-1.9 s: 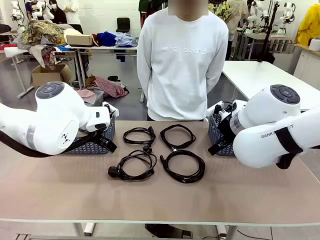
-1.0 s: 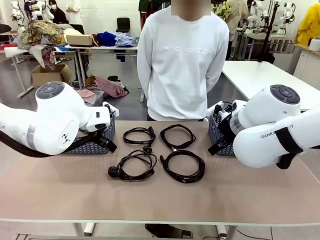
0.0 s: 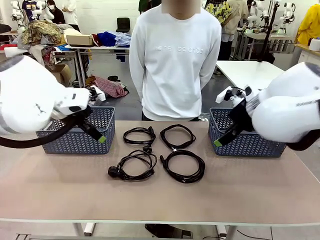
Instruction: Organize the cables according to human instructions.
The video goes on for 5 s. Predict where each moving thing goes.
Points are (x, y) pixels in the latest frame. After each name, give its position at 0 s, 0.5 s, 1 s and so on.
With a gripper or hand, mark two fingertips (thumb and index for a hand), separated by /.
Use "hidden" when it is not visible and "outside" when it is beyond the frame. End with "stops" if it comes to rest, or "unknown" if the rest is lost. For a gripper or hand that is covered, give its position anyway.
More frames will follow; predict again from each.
hand on the left: outside outside outside outside outside (138, 121)/(134, 126) (98, 94)/(94, 101) (96, 110)/(90, 123) (97, 110)/(90, 123) (96, 110)/(90, 122) outside
robot's left gripper: (103, 140)/(91, 128) (90, 134)/(84, 123) (84, 130)/(82, 120) (84, 130)/(81, 120) (83, 130)/(81, 120) (84, 130)/(81, 120) (83, 130)/(81, 120) (83, 130)/(81, 120) (84, 131)/(82, 121) (102, 145)/(103, 131) (115, 157)/(119, 143)
robot's right gripper: (228, 132)/(215, 144) (241, 125)/(232, 137) (247, 121)/(241, 131) stops

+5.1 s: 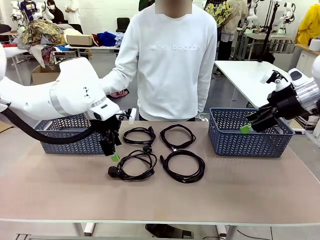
hand on the left: outside outside outside outside (91, 107)/(86, 120) (93, 107)/(87, 120) (94, 107)/(89, 120) (95, 107)/(90, 120) (97, 107)/(90, 120) (98, 106)/(92, 119) (134, 98)/(132, 104)
robot's left gripper: (116, 159)/(120, 144) (117, 161)/(120, 146) (117, 162)/(121, 147) (122, 171)/(126, 156) (131, 180)/(133, 165) (133, 183)/(134, 168) (133, 186)/(135, 170) (133, 186)/(135, 172) (135, 182)/(136, 175) (135, 178)/(136, 177) (134, 181)/(135, 178)

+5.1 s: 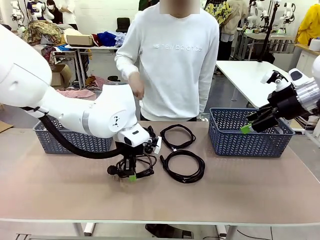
coiled black power cable: (133, 166) (129, 144) (125, 118) (107, 104) (105, 104) (103, 104) (90, 104) (80, 107) (80, 111) (81, 114) (81, 125)
hand on the left: (142, 96)/(139, 101) (139, 109)/(137, 115) outside outside outside outside outside outside outside outside outside
robot's left gripper: (134, 179)/(135, 176) (133, 155)/(133, 152) (124, 129)/(125, 126) (108, 114)/(108, 112) (107, 114)/(108, 112) (107, 114)/(108, 112) (90, 114)/(91, 111) (79, 117)/(80, 114) (80, 121)/(81, 119) (80, 124)/(82, 120) (79, 123)/(83, 114)

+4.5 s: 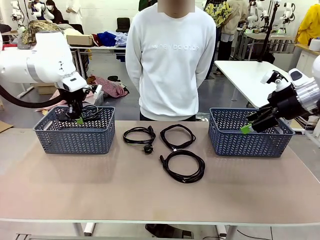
coiled black power cable: (81, 114) (81, 125) (82, 135) stops
hand on the right: outside outside outside outside outside outside outside outside outside (201, 119)/(204, 121) (227, 98)/(235, 106)
robot's left gripper: (80, 124)/(82, 120) (79, 123)/(83, 114) (78, 121)/(83, 110) (79, 120)/(84, 109) (84, 120)/(88, 109) (104, 124)/(106, 112) (115, 137)/(116, 124) (118, 143)/(119, 129) stops

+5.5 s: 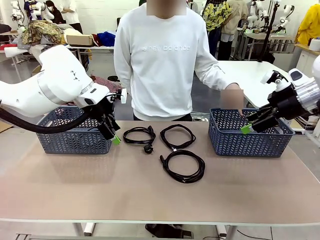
robot's right gripper: (248, 121)/(243, 131) (248, 121)/(243, 131) (244, 123)/(238, 134) (222, 132)/(213, 143) (207, 140)/(197, 154) (203, 141)/(194, 153) (203, 141)/(194, 154) (193, 151)/(180, 162) (182, 159)/(168, 171) (180, 163)/(167, 175) (179, 166)/(165, 178)

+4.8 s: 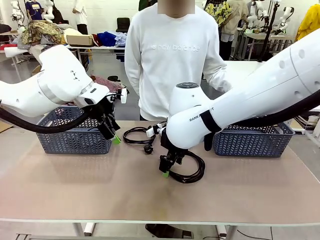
thick coiled black cable: (183, 166) (183, 166) (183, 166) (181, 164) (180, 162) (188, 151) (199, 138) (210, 125) (232, 118) (237, 118) (238, 118)
robot's right gripper: (179, 165)/(165, 177) (178, 166)/(164, 178) (175, 168)/(165, 176) (171, 171)/(169, 172) (171, 171)/(169, 173) (173, 169)/(171, 171) (181, 161)/(180, 163) (210, 138)/(210, 139) (237, 127)/(237, 129) (242, 128)/(242, 130) (241, 128)/(241, 129)

